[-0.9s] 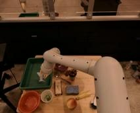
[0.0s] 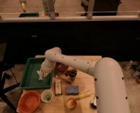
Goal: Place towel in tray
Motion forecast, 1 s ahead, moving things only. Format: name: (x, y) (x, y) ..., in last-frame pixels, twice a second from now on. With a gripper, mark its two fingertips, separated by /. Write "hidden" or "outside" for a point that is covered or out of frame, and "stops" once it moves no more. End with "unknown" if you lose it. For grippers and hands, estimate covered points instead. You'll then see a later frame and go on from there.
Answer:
white towel: (40, 75) (40, 75) (41, 80)
robot's right gripper: (43, 78)/(40, 75) (47, 80)/(37, 72) (48, 80)/(37, 71)

